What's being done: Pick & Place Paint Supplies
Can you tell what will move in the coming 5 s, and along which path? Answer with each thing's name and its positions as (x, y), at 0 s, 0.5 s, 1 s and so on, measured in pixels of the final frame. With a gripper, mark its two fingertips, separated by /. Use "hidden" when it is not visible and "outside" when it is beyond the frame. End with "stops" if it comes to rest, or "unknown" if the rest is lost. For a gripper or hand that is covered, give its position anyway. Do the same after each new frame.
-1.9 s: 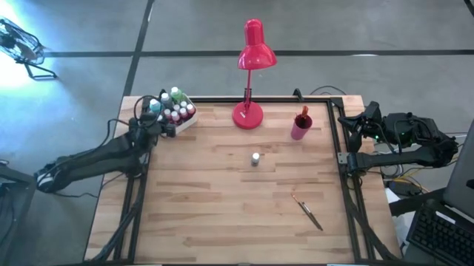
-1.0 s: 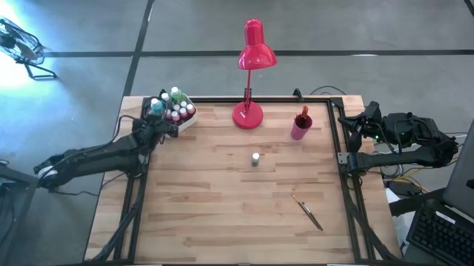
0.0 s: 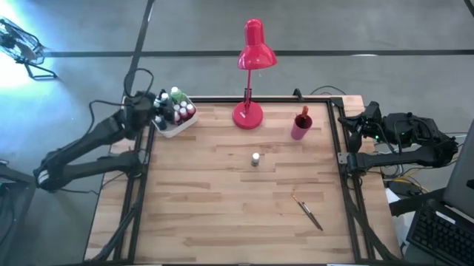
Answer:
robot's left gripper: (155, 96)/(166, 99) (186, 102)/(193, 108) (205, 118)/(210, 125) (219, 131)/(223, 139) (226, 144)/(230, 154) (223, 149)/(226, 160) stops
robot's right gripper: (336, 120)/(336, 120) (336, 120)/(336, 120) (336, 120)/(336, 120) (337, 117)/(337, 117) (323, 113)/(323, 113) (287, 144)/(287, 142) (286, 176)/(289, 171) (288, 192)/(293, 187) (289, 197)/(295, 191) (289, 197)/(294, 193) (290, 196)/(291, 195)

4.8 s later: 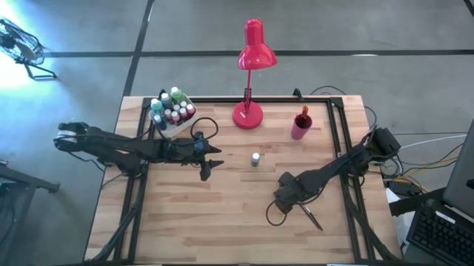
paintbrush with orange tip: (305, 211) hidden hidden hidden (308, 127) (315, 118) (311, 117) (306, 120) (302, 123) stops
robot's right gripper: (289, 197)/(292, 194) (291, 196)/(291, 196) (284, 187)/(284, 187) (290, 158)/(290, 158) (309, 116)/(309, 116) (327, 100)/(327, 100) (322, 99)/(322, 99) (314, 100)/(314, 100) (310, 106)/(310, 106) (305, 111)/(305, 111) (304, 115)/(305, 115)

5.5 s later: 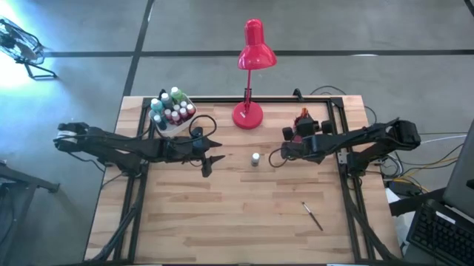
thin black paintbrush: (313, 216) (313, 216) (313, 216) (313, 216) (313, 216) (313, 216) (313, 216) (306, 212) (299, 208) hidden (301, 136)
robot's left gripper: (221, 145)/(224, 155) (221, 145)/(224, 155) (218, 148)/(222, 158) (213, 152)/(217, 161) stops
robot's right gripper: (302, 115)/(306, 114) (300, 105)/(309, 102) (281, 116)/(288, 109) (276, 166)/(281, 155) (295, 200)/(299, 192) (298, 208)/(303, 202) (300, 207)/(305, 201) (300, 205)/(304, 202) (303, 205)/(303, 205) (281, 185)/(281, 185) (306, 122)/(306, 122)

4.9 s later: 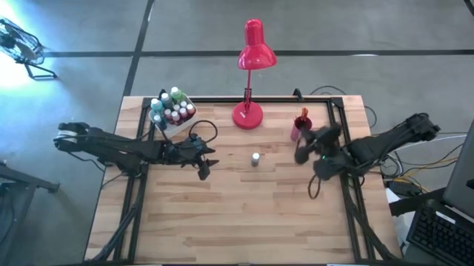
thin black paintbrush: (300, 138) (306, 126) (307, 119) (305, 120) (304, 123) (304, 123) hidden hidden hidden hidden hidden
robot's left gripper: (214, 151)/(218, 160) (216, 150)/(220, 159) (217, 149)/(221, 159) (217, 149)/(221, 158) (217, 148)/(221, 158) (217, 148)/(221, 158) (217, 148)/(221, 158) (223, 147)/(226, 157) (237, 155)/(238, 166) (247, 150)/(250, 160) (253, 150)/(256, 159)
robot's right gripper: (298, 131)/(299, 131) (315, 109)/(315, 109) (310, 104)/(310, 104) (304, 110)/(304, 110) (302, 114)/(302, 114) (300, 115)/(304, 113) (297, 98)/(305, 93) (306, 92)/(314, 87) (307, 97)/(316, 90) stops

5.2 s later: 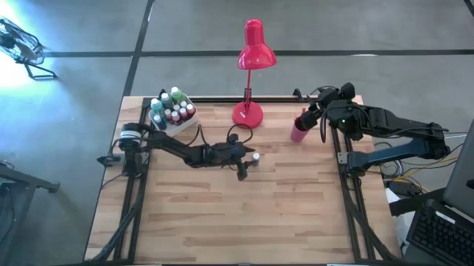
small paint bottle with white cap: (256, 160) (256, 160) (256, 159) (254, 158) (245, 152) (210, 130) (175, 120) (164, 121) (164, 124) stops
robot's left gripper: (253, 150)/(257, 160) (255, 150)/(257, 157) (255, 151)/(257, 156) (254, 151)/(255, 155) (248, 146)/(250, 150) (212, 124)/(215, 127) (174, 114)/(179, 116) (159, 115)/(165, 116) (158, 120)/(163, 120) (160, 120)/(165, 121) (157, 119)/(167, 120)
robot's right gripper: (307, 96)/(317, 90) (308, 95)/(318, 89) (309, 94)/(317, 89) (310, 94)/(316, 90) (311, 95)/(315, 92) (317, 100)/(324, 96) stops

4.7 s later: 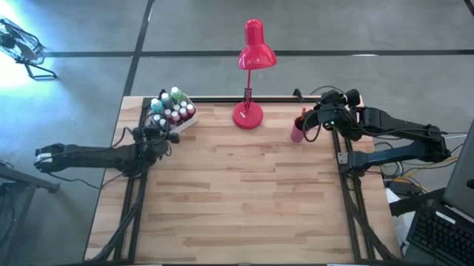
robot's left gripper: (159, 120)/(165, 121) (158, 115)/(169, 116) (198, 129)/(201, 135) (202, 160)/(202, 160) (191, 165)/(191, 165) (190, 165)/(190, 165) (190, 165)/(190, 165) stops
robot's right gripper: (316, 99)/(324, 94) (317, 98)/(324, 95) (312, 101)/(316, 99) (293, 128)/(293, 128) (297, 152)/(297, 152) (306, 145)/(306, 145) (306, 143)/(306, 143) (308, 141)/(308, 141) (307, 142)/(307, 142) (307, 144)/(307, 144) (303, 149)/(303, 149)

